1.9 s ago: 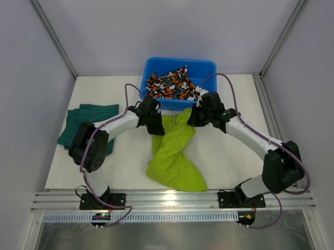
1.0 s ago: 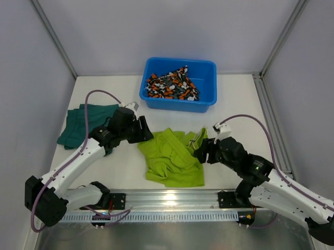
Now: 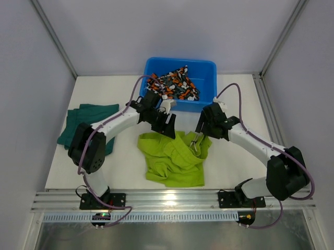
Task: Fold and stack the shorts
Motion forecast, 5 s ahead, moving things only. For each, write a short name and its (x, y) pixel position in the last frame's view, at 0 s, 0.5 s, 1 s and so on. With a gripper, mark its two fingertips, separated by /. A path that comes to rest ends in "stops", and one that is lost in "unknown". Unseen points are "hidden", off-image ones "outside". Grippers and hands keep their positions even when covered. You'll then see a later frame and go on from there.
lime green shorts: (174, 158) (174, 158) (176, 159) (178, 160) (178, 158) (175, 154) (155, 127) (159, 136) (172, 150) (181, 152) (188, 152)
robot's left gripper: (166, 135)/(175, 138) (170, 132)/(177, 135) (173, 139)/(179, 142) (175, 133)/(182, 136) (180, 141)/(187, 144) (172, 132)/(173, 132) (110, 85)/(110, 85) (170, 154)/(170, 154) (221, 183)/(224, 185) (189, 118)/(198, 119) (136, 131)/(146, 128)
robot's right gripper: (198, 130)/(209, 134) (202, 136)/(204, 137) (209, 140)/(209, 141) (210, 141)/(210, 141) (211, 142)/(211, 142) (204, 128)/(205, 128) (169, 70)/(169, 70) (205, 123)/(205, 124) (232, 134)/(233, 134) (229, 120)/(231, 121) (227, 115)/(228, 115)

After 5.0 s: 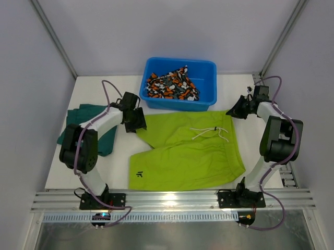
lime green shorts: (188, 152) (187, 150) (185, 148) (185, 149) (185, 149) (185, 149) (182, 147) stops
robot's left gripper: (136, 132)/(146, 129) (142, 121)/(142, 121) (135, 120)/(142, 119) (139, 139)/(145, 138) (147, 140)/(152, 138) (134, 138)/(134, 138) (121, 135)/(124, 135) (113, 141)/(125, 137) (117, 157)/(128, 150) (117, 169)/(128, 161) (117, 175)/(127, 166)
robot's right gripper: (227, 114)/(228, 115) (228, 115)/(228, 115) (227, 116)/(228, 116) (227, 114)/(228, 115) (228, 115)/(229, 115) (229, 115)/(229, 115) (227, 114)/(229, 115) (234, 113)/(243, 119) (232, 153)/(241, 162) (229, 167)/(237, 174) (229, 170)/(229, 170)

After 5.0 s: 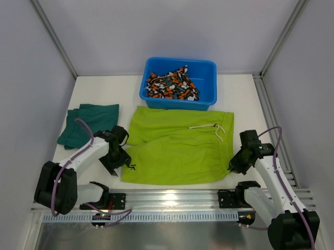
lime green shorts: (180, 146) (180, 146) (180, 145) (179, 139) (180, 145) (185, 146) (190, 144) (194, 142) (194, 142) (190, 142) (186, 142)
robot's left gripper: (117, 175)/(127, 167) (116, 181)/(125, 173) (125, 178)/(126, 177) (115, 154)/(115, 154) (113, 152)/(113, 152) (126, 131)/(127, 131) (139, 111)/(142, 109) (131, 138)/(140, 136) (137, 156)/(145, 154) (141, 154)/(142, 154) (129, 152)/(136, 150)
robot's right gripper: (229, 170)/(229, 170) (228, 168)/(228, 169) (227, 167)/(228, 167) (236, 154)/(236, 154) (246, 154)/(246, 154) (247, 148)/(247, 148) (245, 132)/(247, 134) (239, 121)/(248, 125) (239, 138)/(250, 143) (240, 146)/(249, 151) (235, 148)/(243, 155)

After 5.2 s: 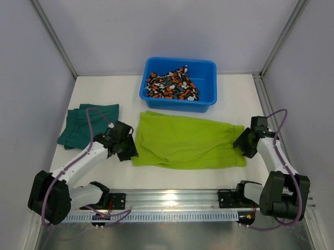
lime green shorts: (186, 142) (186, 142) (186, 142) (186, 142) (186, 141) (186, 142) (186, 141) (183, 142) (179, 142) (176, 145) (173, 146)
robot's left gripper: (131, 159)/(138, 156) (134, 166)/(134, 166) (128, 159)/(128, 159) (132, 165)/(138, 162) (131, 158)/(131, 158) (127, 145)/(133, 143) (141, 141)/(147, 140) (131, 124)/(137, 122) (179, 136)/(187, 137) (186, 158)/(188, 158) (183, 157)/(184, 157)
robot's right gripper: (235, 147)/(243, 154) (235, 147)/(243, 154) (236, 148)/(244, 155) (236, 148)/(244, 155) (237, 149)/(245, 155) (235, 135)/(244, 142) (232, 137)/(240, 141) (224, 142)/(231, 147) (228, 128)/(238, 135) (227, 140)/(232, 145) (226, 137)/(233, 146)

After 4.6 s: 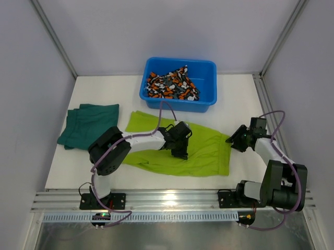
lime green shorts: (175, 146) (172, 146) (171, 146) (165, 146) (163, 147) (163, 147) (162, 149) (161, 151) (161, 149) (161, 148) (161, 146)
robot's left gripper: (187, 159)/(187, 159) (182, 153)/(187, 154) (212, 148)/(220, 150) (208, 160)/(219, 164) (211, 156)/(224, 161) (213, 161)/(219, 164) (215, 169)/(216, 170) (214, 169)/(215, 170) (212, 163)/(213, 163) stops
robot's right gripper: (227, 141)/(231, 146) (228, 136)/(235, 144) (227, 143)/(229, 146) (226, 143)/(226, 144) (226, 147)/(226, 147) (227, 149)/(227, 149) (227, 146)/(227, 146) (225, 147)/(228, 152) (222, 146)/(225, 151) (221, 142)/(224, 147) (222, 145)/(223, 145)

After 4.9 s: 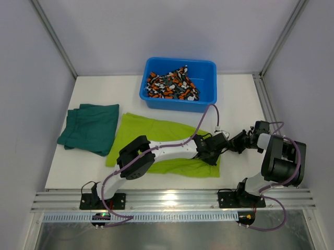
lime green shorts: (161, 146) (161, 146) (166, 144) (167, 143) (168, 143) (168, 143) (168, 143) (168, 143) (168, 143) (172, 143) (199, 140)
robot's left gripper: (212, 163)/(213, 164) (212, 163)/(216, 165) (213, 159)/(216, 160) (213, 160)/(219, 163) (209, 146)/(217, 149) (201, 138)/(209, 140) (204, 139)/(212, 141) (203, 143)/(211, 144) (204, 143)/(211, 143) (200, 144)/(208, 144) (175, 129)/(185, 129)
robot's right gripper: (222, 144)/(223, 145) (223, 143)/(223, 143) (225, 133)/(225, 133) (223, 128)/(224, 129) (231, 119)/(234, 122) (216, 142)/(220, 146) (219, 132)/(227, 138) (215, 132)/(223, 140) (212, 133)/(218, 140) (218, 144)/(218, 145) (247, 138)/(248, 138)

